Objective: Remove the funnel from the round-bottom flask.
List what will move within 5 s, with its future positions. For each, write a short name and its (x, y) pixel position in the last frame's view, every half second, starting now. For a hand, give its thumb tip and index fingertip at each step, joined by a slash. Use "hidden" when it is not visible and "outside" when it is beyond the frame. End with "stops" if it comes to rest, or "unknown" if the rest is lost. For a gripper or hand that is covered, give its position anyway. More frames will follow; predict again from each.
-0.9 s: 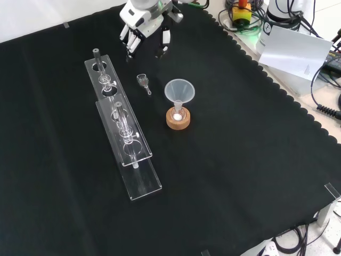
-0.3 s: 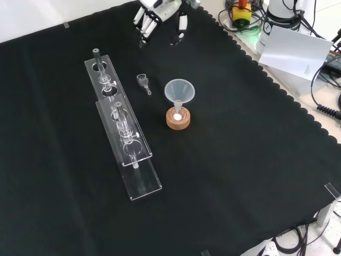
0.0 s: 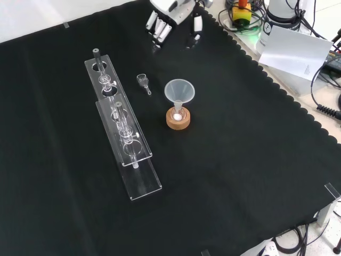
white five-fingered robot hand: (189, 47)/(155, 52) (200, 57)/(161, 65) (203, 65)/(162, 76) (205, 72)/(166, 84) (204, 80)/(165, 95) (203, 86)/(164, 103) (202, 89)/(164, 104) (198, 89)/(163, 102) (192, 87)/(164, 98) (195, 88)/(161, 102) (196, 90)/(158, 105)

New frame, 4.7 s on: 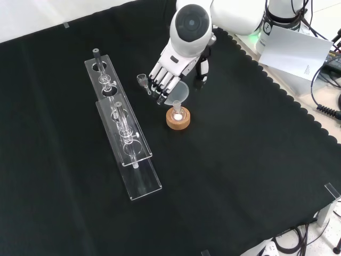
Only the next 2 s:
translucent plastic funnel: (174, 94) (175, 94) (175, 93) (175, 88) (176, 83)
white five-fingered robot hand: (197, 89)/(159, 103) (196, 91)/(157, 107) (194, 92)/(156, 108) (193, 88)/(156, 101) (193, 83)/(156, 94)

